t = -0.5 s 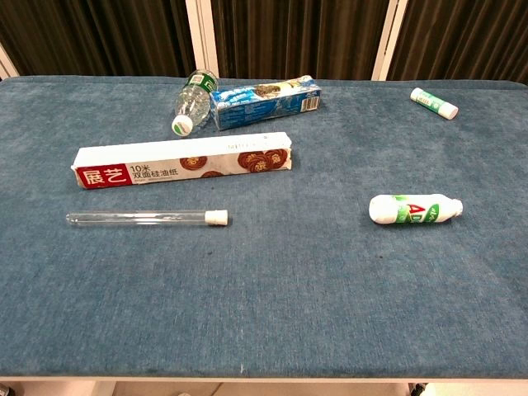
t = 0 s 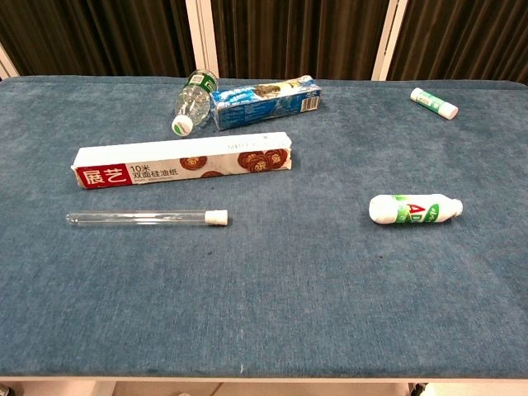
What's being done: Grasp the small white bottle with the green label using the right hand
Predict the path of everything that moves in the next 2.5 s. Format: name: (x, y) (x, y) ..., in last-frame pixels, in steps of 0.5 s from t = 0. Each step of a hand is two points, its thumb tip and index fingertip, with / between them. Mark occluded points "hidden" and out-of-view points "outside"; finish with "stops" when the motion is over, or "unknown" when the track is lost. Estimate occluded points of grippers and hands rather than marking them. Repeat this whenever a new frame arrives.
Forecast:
small white bottle with green label: (415, 209) (415, 209) (415, 209) (416, 209) (421, 206) (415, 194)
right robot hand: outside (526, 196)/(493, 134) (464, 211)/(428, 160) (414, 223)/(394, 186) (413, 222)/(397, 190) (405, 209)/(392, 175)

